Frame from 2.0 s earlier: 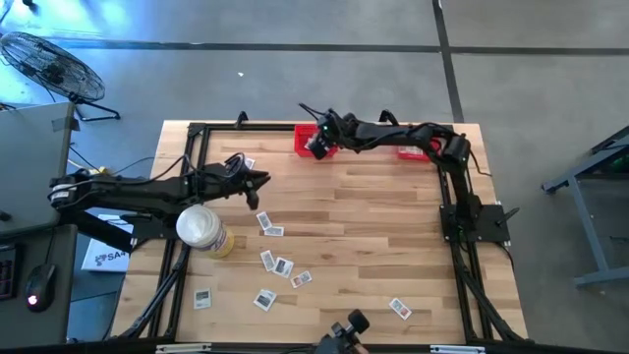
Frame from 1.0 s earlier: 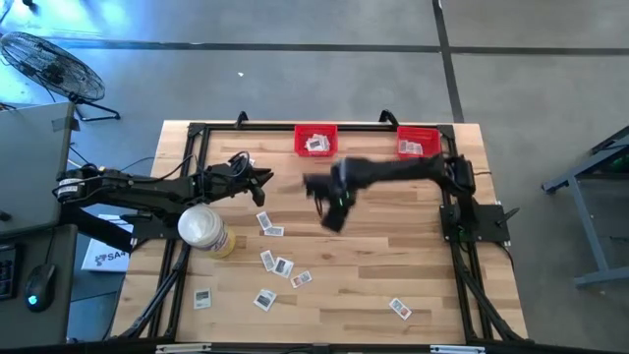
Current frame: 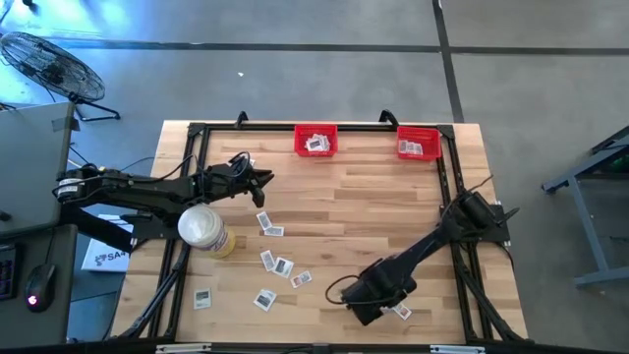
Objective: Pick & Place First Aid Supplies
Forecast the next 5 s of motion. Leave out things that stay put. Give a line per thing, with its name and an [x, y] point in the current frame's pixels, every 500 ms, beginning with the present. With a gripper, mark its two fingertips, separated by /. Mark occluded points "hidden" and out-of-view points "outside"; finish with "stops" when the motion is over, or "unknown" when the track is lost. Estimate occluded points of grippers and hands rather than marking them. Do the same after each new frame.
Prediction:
white packet with red print: [400, 309] [398, 310] [404, 321] [397, 277] [402, 223] [408, 169] [410, 148] stops
robot's left gripper: [273, 172]/[275, 175] [273, 172]/[275, 175] [273, 172]/[275, 175] [272, 172]/[275, 175] [273, 172]/[275, 175] [273, 172]/[275, 175] [273, 172]/[275, 175] [271, 162]/[274, 165] [252, 150]/[255, 151] [246, 155]/[253, 156] [244, 158]/[251, 159]
robot's right gripper: [383, 314]/[394, 305] [387, 312]/[394, 308] [399, 312]/[401, 311] [384, 291]/[384, 291] [382, 181]/[382, 181] [398, 135]/[398, 135] [408, 141]/[412, 140] [374, 140]/[382, 135] [338, 177]/[342, 170] [344, 185]/[347, 178] [344, 186]/[348, 178]

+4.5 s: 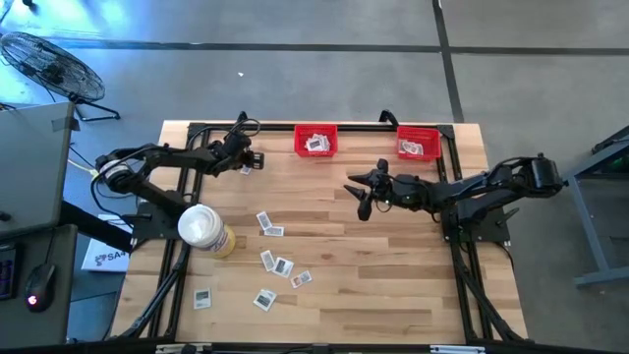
small white packet: [247, 166] [247, 166] [248, 166] [256, 168] [287, 172] [302, 182] [304, 183] [308, 184] [383, 152] hidden hidden
robot's left gripper: [246, 155]/[253, 156] [244, 158]/[251, 159] [244, 162]/[249, 162] [251, 161]/[251, 161] [289, 163]/[289, 163] [306, 174]/[306, 174] [307, 175]/[307, 175] [305, 177]/[306, 180] [282, 176]/[287, 184] [284, 180]/[289, 187] [285, 181]/[290, 189]
robot's right gripper: [344, 185]/[347, 178] [344, 186]/[348, 178] [345, 184]/[349, 177] [345, 187]/[349, 180] [344, 189]/[348, 181] [319, 189]/[322, 183] [307, 181]/[308, 179] [311, 180]/[311, 180] [383, 136]/[383, 136] [418, 134]/[418, 134] [419, 136]/[419, 136]

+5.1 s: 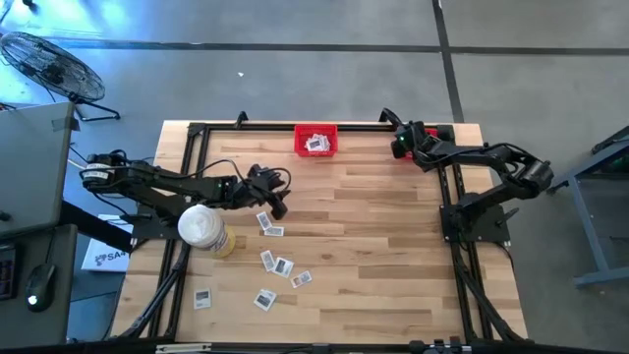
white packet with gray print: [264, 220] [264, 220] [264, 220] [264, 220] [265, 219] [272, 213] [280, 206] [279, 206] hidden hidden hidden
robot's left gripper: [286, 184]/[291, 191] [286, 194]/[289, 202] [263, 203]/[265, 212] [269, 206]/[269, 215] [267, 211]/[265, 219] [277, 197]/[277, 205] [281, 190]/[282, 198] [284, 193]/[286, 201] [284, 192]/[290, 199] [281, 195]/[286, 200] [281, 197]/[281, 197]
robot's right gripper: [419, 136]/[419, 136] [408, 138]/[413, 137] [375, 145]/[384, 140] [352, 165]/[359, 158] [351, 168]/[357, 162] [351, 171]/[356, 164] [353, 173]/[358, 167] stops

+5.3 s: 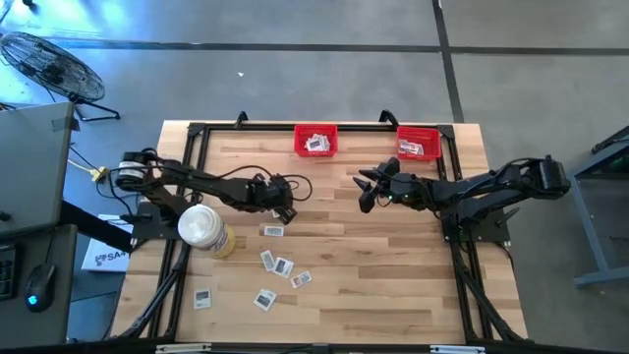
white packet with gray print: [275, 208] hidden hidden hidden hidden hidden hidden [285, 209] [288, 209] [294, 211] [302, 218]
robot's left gripper: [285, 196]/[285, 196] [279, 201]/[281, 205] [278, 212]/[278, 221] [276, 210]/[277, 217] [274, 212]/[274, 212] [288, 212]/[288, 212] [288, 211]/[288, 214] [288, 206]/[288, 215] [293, 212]/[293, 212] [300, 215]/[300, 215] [305, 223]/[305, 223]
robot's right gripper: [353, 178]/[358, 172] [353, 179]/[358, 173] [353, 180]/[358, 174] [353, 180]/[358, 174] [352, 181]/[357, 175] [347, 192]/[351, 185] [347, 194]/[350, 186] [347, 194]/[350, 186] [346, 195]/[349, 187] [332, 215]/[332, 206] [312, 230]/[312, 218]

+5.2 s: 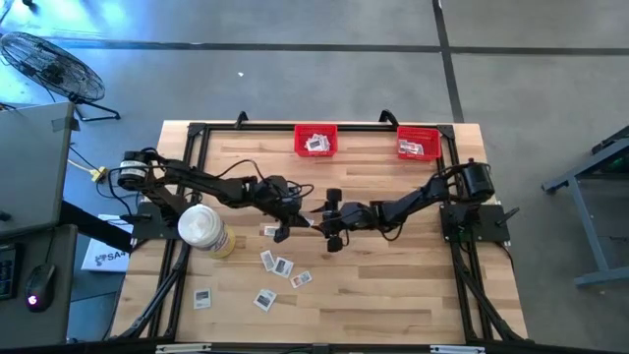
white packet with gray print: [306, 221] [308, 223] [310, 225] [326, 217] [391, 183] hidden hidden hidden [417, 149] stops
white packet with gray print: [274, 231] [274, 231] [274, 231] [274, 231] [274, 231] [274, 231] [274, 231] [274, 231] [279, 230] [298, 226] [308, 225]
robot's left gripper: [309, 226]/[309, 226] [313, 227]/[313, 227] [312, 228]/[312, 228] [292, 208]/[292, 217] [280, 193]/[282, 201] [280, 193]/[283, 201] [278, 197]/[281, 205] [261, 214]/[262, 222] [268, 223]/[267, 231] [293, 217]/[293, 225] [303, 212]/[303, 221]
robot's right gripper: [310, 226]/[310, 213] [308, 229]/[308, 216] [307, 227]/[307, 227] [319, 220]/[319, 220] [398, 147]/[398, 147] [421, 144]/[421, 144] [417, 142]/[424, 138] [382, 152]/[390, 145] [360, 176]/[366, 167] [355, 185]/[360, 174] [331, 228]/[331, 216]

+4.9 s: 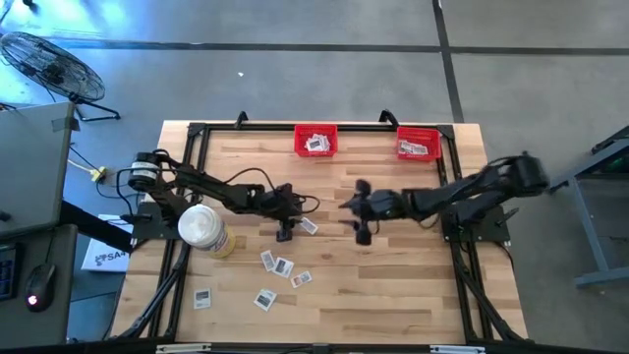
white packet with gray print: [308, 225] [308, 225] [310, 227] [309, 227] [314, 224] [319, 221] [321, 220] stops
robot's left gripper: [303, 213]/[303, 222] [300, 209]/[301, 218] [301, 210]/[302, 218] [303, 210]/[303, 218] [302, 205]/[303, 214] [296, 201]/[298, 210] stops
robot's right gripper: [337, 220]/[338, 208] [312, 233]/[311, 221] [313, 238]/[311, 227] [312, 236]/[311, 229] [319, 228]/[318, 225] [318, 221]/[318, 221] stops

